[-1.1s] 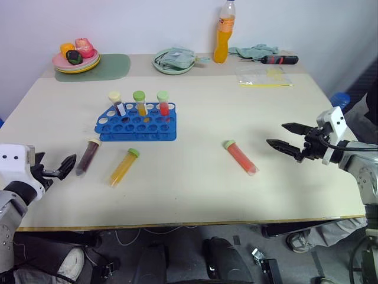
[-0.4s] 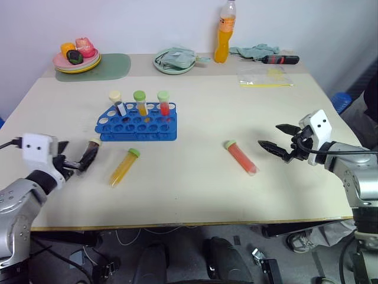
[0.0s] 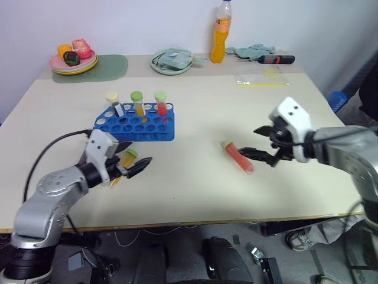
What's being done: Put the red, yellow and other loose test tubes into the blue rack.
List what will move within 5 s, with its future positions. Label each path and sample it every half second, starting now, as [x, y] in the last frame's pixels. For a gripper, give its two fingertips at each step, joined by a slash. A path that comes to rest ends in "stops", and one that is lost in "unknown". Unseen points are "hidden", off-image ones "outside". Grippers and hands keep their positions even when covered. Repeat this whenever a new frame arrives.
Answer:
red test tube with green cap: [241, 157] [241, 157] [241, 157] [171, 95] [164, 102] [161, 111] [163, 118] [164, 122] [162, 122] [162, 122] [168, 121]
yellow test tube with green cap: [124, 167] [124, 167] hidden [124, 167] [124, 167] [124, 167] [124, 167] [123, 168] [121, 168] [123, 154] [132, 103]
left gripper: [133, 141]/[152, 157] [154, 145]/[172, 163] [157, 151]/[175, 169] [116, 133]/[141, 141] [113, 131]/[138, 140] [113, 132]/[138, 141] [116, 126]/[141, 136] [117, 134]/[139, 148] [118, 155]/[134, 172] [122, 151]/[130, 157] [125, 102]/[140, 102]
right gripper: [237, 150]/[253, 131] [232, 155]/[244, 139] [232, 155]/[239, 146] [163, 93]/[177, 88] [156, 100]/[169, 95] [153, 109]/[165, 105] [151, 113]/[167, 97] [155, 136]/[169, 108] [164, 172]/[169, 137] [162, 169]/[170, 135] [159, 157]/[170, 128]

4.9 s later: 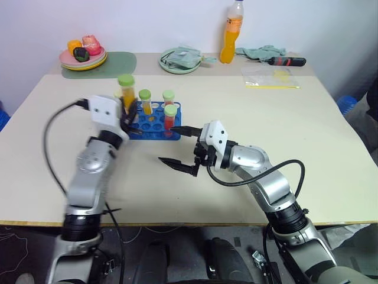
red test tube with green cap: [169, 121] [167, 121] [167, 121] [165, 121] [162, 122] [161, 122] [160, 122] [164, 121] stops
yellow test tube with green cap: [129, 99] [139, 108] [141, 109] [140, 115] [138, 122] [136, 122] [136, 122] [140, 121] [146, 121] stops
dark brown test tube with cream cap: hidden [89, 156] [89, 156] [88, 157] [86, 157] [86, 157] [82, 158] [75, 133] [98, 109] [114, 110] [117, 110]
left gripper: [122, 98]/[136, 98] [131, 108]/[146, 109] [133, 108]/[147, 108] [126, 113]/[147, 113] [111, 121]/[143, 123] [68, 147]/[88, 159] [79, 152]/[90, 161] [72, 132]/[83, 135] [92, 111]/[106, 110] [108, 112]/[121, 111] [111, 111]/[125, 111]
right gripper: [158, 157]/[169, 129] [162, 155]/[174, 127] [164, 153]/[177, 126] [164, 153]/[177, 126] [164, 154]/[176, 126] [167, 165]/[174, 133] [167, 172]/[173, 138] [167, 170]/[174, 138] [164, 167]/[173, 136] stops

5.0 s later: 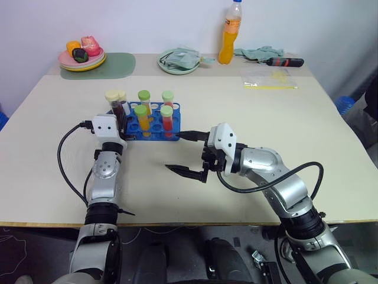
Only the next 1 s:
dark brown test tube with cream cap: [117, 109] [118, 121] [120, 120]
left gripper: [111, 111]/[124, 111] [107, 112]/[136, 118] [80, 146]/[107, 156]
right gripper: [165, 165]/[175, 134] [169, 166]/[178, 135] [233, 150]/[246, 127]

